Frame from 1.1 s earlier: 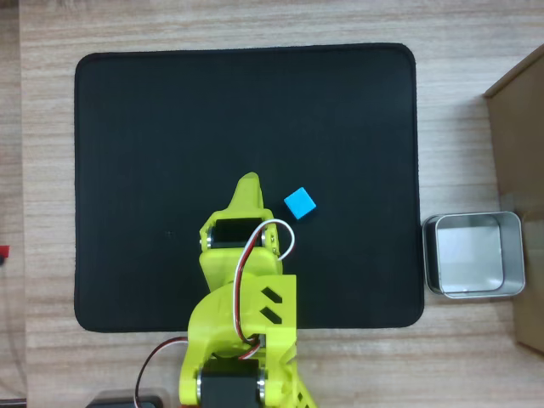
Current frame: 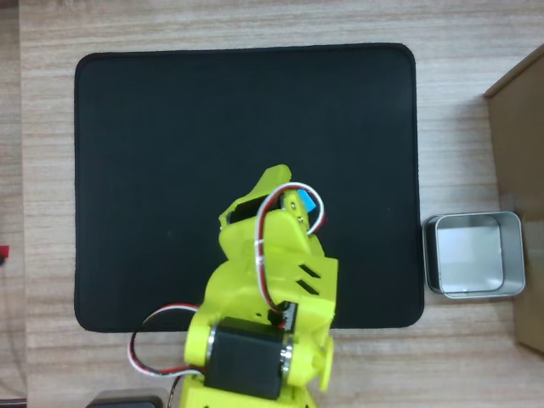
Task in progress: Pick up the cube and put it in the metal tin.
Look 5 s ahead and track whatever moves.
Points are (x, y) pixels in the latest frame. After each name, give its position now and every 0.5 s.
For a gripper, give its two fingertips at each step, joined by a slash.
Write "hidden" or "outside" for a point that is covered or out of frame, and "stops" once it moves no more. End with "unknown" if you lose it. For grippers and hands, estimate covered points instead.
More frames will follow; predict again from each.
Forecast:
blue cube: (300, 203) (300, 203) hidden hidden hidden hidden (410, 190) (483, 231) hidden hidden hidden
gripper: (297, 193)/(290, 175) (305, 203)/(285, 168) (312, 215)/(280, 163) (315, 221)/(294, 188) (319, 218)/(311, 204) (316, 222)/(308, 211) (369, 200)/(365, 186) (475, 242)/(475, 226) (488, 252)/(484, 237) (486, 257)/(475, 210) (493, 201)/(498, 162)

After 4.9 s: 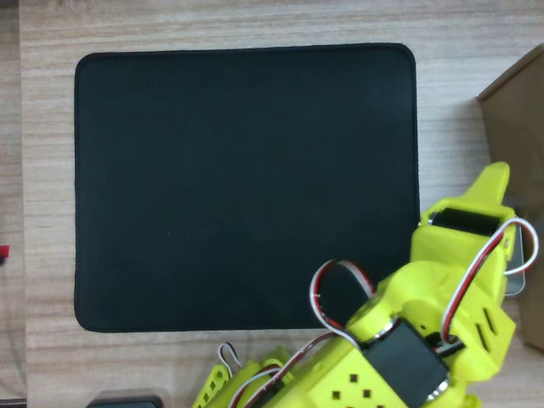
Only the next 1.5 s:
gripper: (501, 214)/(506, 174) (423, 171)/(427, 143) (305, 155)/(305, 155) (257, 169)/(257, 169)

